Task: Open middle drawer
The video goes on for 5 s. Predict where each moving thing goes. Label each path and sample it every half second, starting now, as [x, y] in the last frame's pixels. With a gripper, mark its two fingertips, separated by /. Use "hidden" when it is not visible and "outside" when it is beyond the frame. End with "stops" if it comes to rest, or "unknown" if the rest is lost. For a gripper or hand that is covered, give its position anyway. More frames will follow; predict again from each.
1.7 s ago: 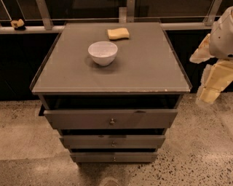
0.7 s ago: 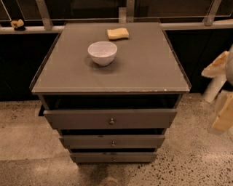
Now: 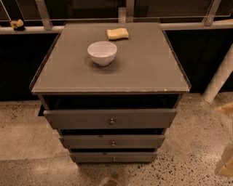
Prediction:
robot gripper: [213, 110]/[220, 173] [205, 133]/[212, 181] [202, 141]/[209, 184] [195, 155]/[203, 185] [186, 165]/[193, 185] [177, 167]/[184, 185] [176, 163]/[183, 185] [176, 163]/[182, 185] [167, 157]/[172, 184] [159, 151]/[164, 182] [159, 150]/[164, 181]

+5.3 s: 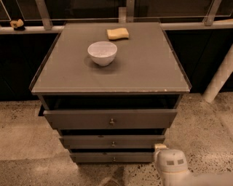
robot gripper: [156, 145]/[162, 177] [151, 140]/[160, 172] [149, 139]/[160, 169] [148, 142]/[157, 172] [146, 142]/[154, 170] [144, 139]/[151, 166] [143, 136]/[148, 162] [141, 135]/[146, 159] [139, 134]/[145, 156] [138, 133]/[143, 152] [138, 133]/[141, 146]

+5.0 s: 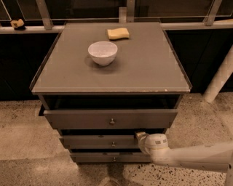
gray drawer with metal knob: [113, 140] [113, 141] [112, 143] [112, 144] [112, 146] [112, 147] [112, 148] [112, 149] stops
robot gripper: [138, 133]/[141, 146] [138, 134]/[140, 144] [138, 137]/[141, 146] [138, 140]/[141, 149] [138, 143]/[141, 152] [138, 145]/[141, 154] [139, 147]/[141, 156] [138, 148]/[141, 157] [139, 149]/[141, 158] stops

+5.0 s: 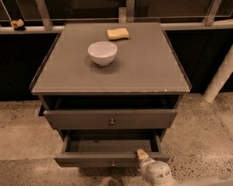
gray drawer with metal knob: [112, 150] [112, 151] [112, 152] [112, 153] [112, 153] [112, 155] stops
robot gripper: [139, 150]/[141, 159] [139, 153]/[141, 162] [139, 155]/[141, 164] [139, 156]/[141, 165] [139, 157]/[141, 166] [139, 160]/[142, 169] [140, 162]/[142, 171] [140, 162]/[142, 171] [140, 162]/[142, 172] [140, 161]/[142, 174] [139, 157]/[142, 180]

